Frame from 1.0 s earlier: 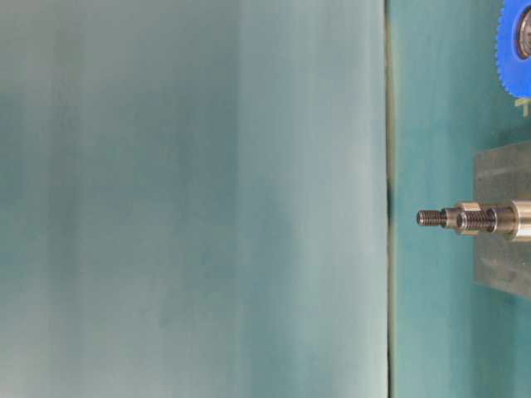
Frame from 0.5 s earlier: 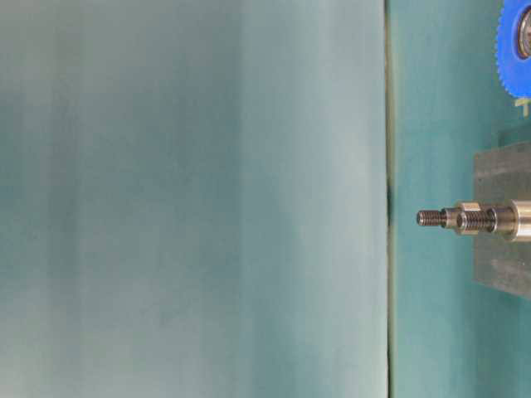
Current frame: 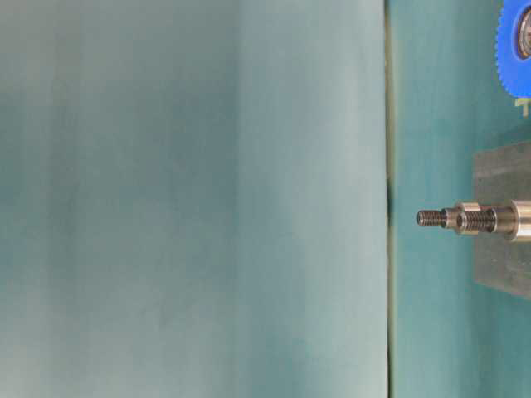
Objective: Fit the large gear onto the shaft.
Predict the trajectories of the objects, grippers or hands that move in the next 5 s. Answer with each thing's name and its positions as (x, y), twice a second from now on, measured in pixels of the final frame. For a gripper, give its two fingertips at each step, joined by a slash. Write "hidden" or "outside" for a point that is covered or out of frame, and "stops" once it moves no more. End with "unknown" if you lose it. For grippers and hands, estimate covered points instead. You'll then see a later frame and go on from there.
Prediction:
large blue gear: (526, 38) (526, 38) (526, 38) (526, 38) (526, 38) (518, 42) (495, 52) (422, 135) (407, 202) (417, 218) (421, 216)
black robot gripper: outside outside outside outside (526, 33)/(520, 27) (518, 35)/(515, 26) (485, 48)/(481, 40) (410, 134)/(405, 129) (396, 200)/(390, 194) (406, 215)/(400, 209) (410, 214)/(404, 207)

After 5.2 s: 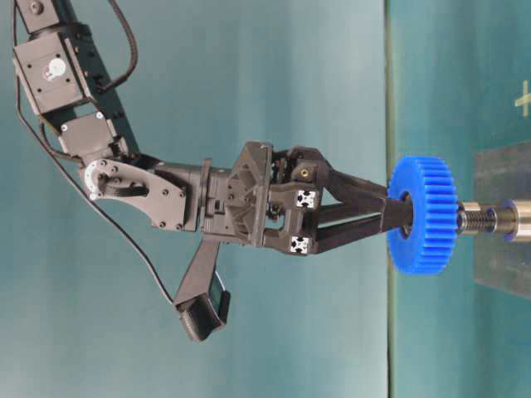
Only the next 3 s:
large blue gear: (422, 215) (442, 217) stops
black robot gripper: (412, 213)/(406, 206) (411, 220)/(401, 209) (421, 229)/(410, 219) (418, 241)/(406, 226) (342, 207)/(336, 196) (293, 140)/(291, 134) (325, 69)/(323, 63)

